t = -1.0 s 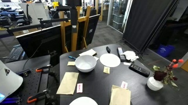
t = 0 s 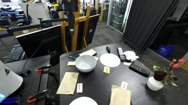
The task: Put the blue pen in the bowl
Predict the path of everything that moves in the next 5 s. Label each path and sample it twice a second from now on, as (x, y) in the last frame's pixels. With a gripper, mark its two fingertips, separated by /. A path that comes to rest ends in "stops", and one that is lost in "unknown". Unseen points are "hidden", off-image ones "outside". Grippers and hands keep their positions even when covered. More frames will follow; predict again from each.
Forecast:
gripper: (73, 35)/(73, 30) (67, 40)/(69, 35) (65, 41)/(69, 36) (65, 45)/(70, 40) (68, 50)/(72, 45) (70, 53)/(74, 48) (73, 56)/(76, 51) (73, 58)/(77, 53) (74, 59)/(77, 55) (75, 58)/(76, 57) (76, 58)/(76, 57)

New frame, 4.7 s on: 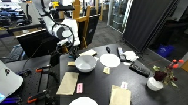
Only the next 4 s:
blue pen: (75, 58) (78, 55) (81, 51) (83, 49) (84, 56) (85, 62) (86, 65) stops
gripper: (75, 58)/(76, 57) (77, 55)/(77, 55) (80, 49)/(80, 49) (84, 50)/(84, 49) (84, 55)/(84, 54) (83, 56)/(84, 53) (83, 54)/(85, 48) (84, 45)/(86, 39) (83, 41)/(85, 35)

